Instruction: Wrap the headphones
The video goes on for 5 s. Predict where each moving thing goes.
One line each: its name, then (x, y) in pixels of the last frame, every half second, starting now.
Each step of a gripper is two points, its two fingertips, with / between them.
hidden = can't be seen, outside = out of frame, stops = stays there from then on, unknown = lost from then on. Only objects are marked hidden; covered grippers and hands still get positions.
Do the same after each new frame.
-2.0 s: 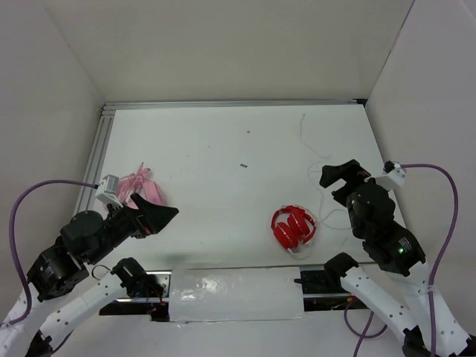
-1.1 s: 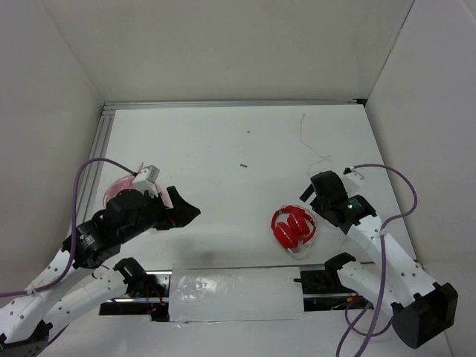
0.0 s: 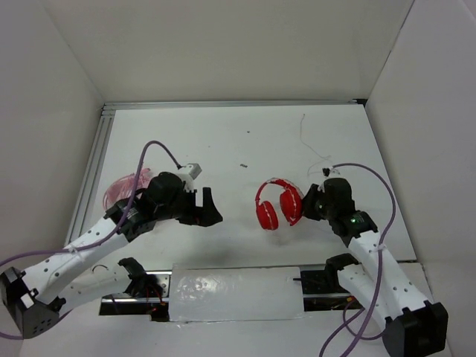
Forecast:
red headphones with white cable: (279, 205) (259, 215) (251, 219) (246, 220) (244, 223) (235, 217) (218, 175) (214, 144) (219, 150) (219, 194) (213, 238)
robot's left gripper: (202, 214)/(222, 218) (224, 211)/(238, 221) (231, 219)/(242, 227) (230, 219)/(239, 225) (231, 216)/(236, 219) (223, 213)/(228, 215) (200, 172)/(206, 172) (194, 142)/(199, 143) (200, 145)/(202, 148) (205, 180)/(203, 186) (202, 220)/(199, 226)
robot's right gripper: (296, 206)/(299, 207) (270, 202)/(273, 201) (262, 200)/(264, 198) (257, 205)/(260, 203) (258, 204)/(260, 202) (247, 184)/(271, 170) (261, 200)/(284, 187) (248, 200)/(269, 183) (236, 182)/(252, 170) (243, 181)/(251, 174) (239, 164)/(244, 160)

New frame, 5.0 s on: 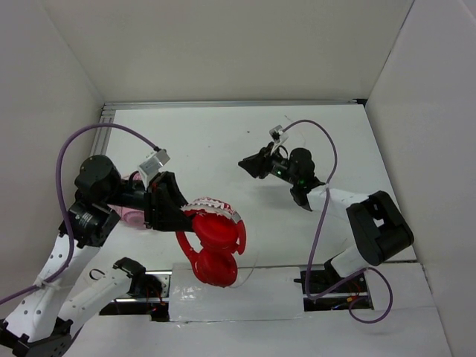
red headphones with white cable: (213, 240) (220, 233) (219, 227) (218, 212) (221, 194) (221, 205) (243, 241) (256, 235) (250, 192) (225, 152) (218, 137)
robot's left gripper: (202, 221)/(199, 228) (208, 218)/(207, 222) (206, 212)/(205, 217) (202, 189)/(200, 197) (205, 170)/(202, 177) (206, 183)/(203, 191) (237, 229)/(237, 233) (248, 229)/(251, 230) (235, 188)/(241, 187) (207, 158)/(213, 154) (195, 142)/(201, 138)
robot's right gripper: (239, 162)/(243, 159) (238, 155)/(247, 153) (250, 208)/(267, 216) (239, 221)/(256, 231) (236, 226)/(254, 237) (246, 191)/(246, 191) (262, 128)/(262, 128) (273, 117)/(273, 117) (263, 161)/(263, 161) (283, 177)/(283, 177) (269, 185)/(269, 185)

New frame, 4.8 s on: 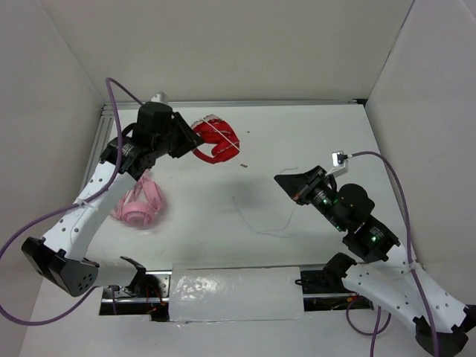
red headphones with white cable: (216, 139) (221, 133) (238, 140) (253, 155) (261, 186) (258, 214) (252, 232) (251, 226) (249, 207) (238, 176) (237, 160)
robot's left gripper: (196, 143)/(202, 139) (201, 136)/(206, 132) (208, 132)/(214, 128) (237, 148)/(241, 149) (251, 175)/(252, 178) (247, 204)/(247, 207) (239, 223)/(240, 226) (239, 217)/(243, 218) (234, 201)/(239, 201) (213, 168)/(219, 165) (213, 162)/(219, 158)
robot's right gripper: (276, 177)/(276, 177) (260, 187)/(260, 187) (242, 191)/(242, 191) (246, 184)/(247, 186) (248, 167)/(250, 172) (250, 141)/(249, 145) (259, 110)/(259, 110) (269, 103)/(269, 103) (275, 115)/(275, 115) (281, 152)/(281, 152) (281, 166)/(281, 166)

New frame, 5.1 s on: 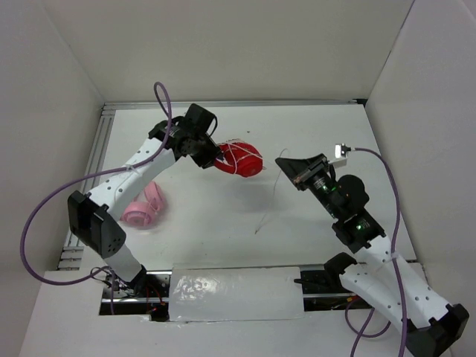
red headphones with white cable: (238, 158) (231, 153) (226, 144) (242, 145) (254, 161) (262, 172) (268, 181) (265, 180) (261, 178) (256, 186) (247, 197)
robot's left gripper: (215, 162)/(220, 158) (208, 159)/(213, 155) (203, 152)/(208, 147) (221, 144)/(226, 142) (238, 155)/(242, 155) (247, 160)/(251, 161) (256, 169)/(260, 170) (250, 168)/(254, 170) (247, 157)/(251, 159) (235, 184)/(239, 185) (230, 191)/(234, 193)
robot's right gripper: (277, 159)/(277, 159) (253, 169)/(253, 169) (254, 178)/(254, 179) (250, 179)/(251, 180) (247, 168)/(247, 171) (240, 165)/(241, 167) (220, 155)/(220, 157) (199, 145)/(198, 147) (191, 156)/(191, 158) (218, 138)/(218, 138) (242, 127)/(242, 127)

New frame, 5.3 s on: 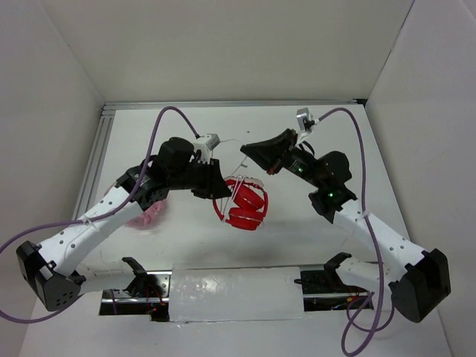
red headphones with white cable: (242, 202) (247, 199) (246, 192) (240, 178) (228, 149) (235, 132) (241, 127) (246, 125) (248, 128) (250, 128) (253, 130)
robot's left gripper: (226, 192)/(231, 193) (229, 190)/(235, 190) (233, 182)/(238, 181) (222, 167)/(228, 166) (212, 146)/(218, 145) (217, 126)/(223, 125) (223, 116)/(229, 116) (228, 116)/(233, 116) (230, 118)/(235, 118) (233, 115)/(237, 116) (237, 117)/(241, 118)
robot's right gripper: (242, 145)/(242, 145) (252, 160)/(252, 160) (255, 163)/(255, 163) (242, 204)/(242, 201) (241, 237)/(237, 229) (238, 222)/(244, 190) (244, 200)/(262, 187) (255, 183)/(271, 193) (248, 197)/(266, 197) (244, 214)/(261, 209) (238, 225)/(252, 211)

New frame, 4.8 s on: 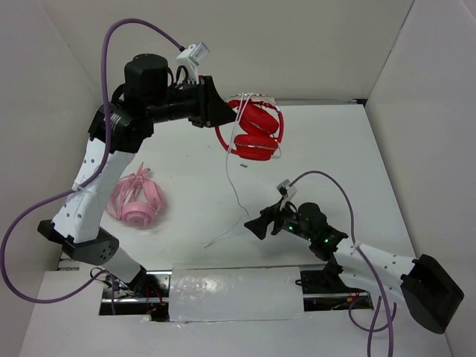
red headphones with white cable: (251, 127) (255, 134) (255, 150) (255, 162) (258, 154) (261, 150) (262, 154) (259, 169) (258, 207) (250, 207) (244, 182)
robot's left gripper: (234, 115)/(239, 116) (239, 119)/(243, 121) (241, 134)/(244, 137) (243, 147)/(246, 149) (244, 136)/(248, 138) (247, 132)/(251, 134) (248, 137)/(253, 139) (246, 149)/(250, 152) (250, 191)/(252, 195) (235, 196)/(241, 197) (219, 183)/(225, 182)
robot's right gripper: (244, 223)/(259, 212) (230, 215)/(245, 200) (235, 189)/(235, 189) (248, 169)/(248, 169) (249, 200)/(264, 188) (238, 242)/(250, 224) (231, 237)/(247, 220) (242, 202)/(242, 202) (270, 148)/(270, 148) (283, 139)/(283, 139) (257, 175)/(257, 175)

